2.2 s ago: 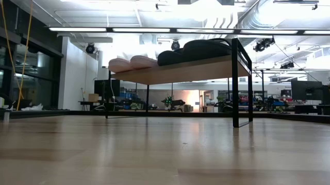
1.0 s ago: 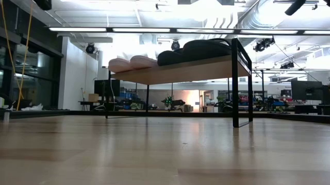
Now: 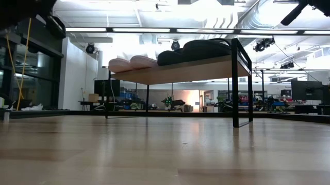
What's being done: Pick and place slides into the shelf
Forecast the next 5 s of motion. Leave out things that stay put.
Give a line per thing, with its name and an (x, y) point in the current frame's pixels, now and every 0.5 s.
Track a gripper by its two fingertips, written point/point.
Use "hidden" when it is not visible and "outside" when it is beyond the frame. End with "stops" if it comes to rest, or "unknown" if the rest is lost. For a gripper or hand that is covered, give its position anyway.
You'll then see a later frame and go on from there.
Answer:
robot's left gripper: outside outside outside outside (71, 2)/(71, 2) (70, 17)/(70, 17) stops
robot's right gripper: outside outside outside outside (270, 19)/(270, 19) (269, 39)/(269, 39) (268, 40)/(268, 40) (264, 41)/(264, 41) stops

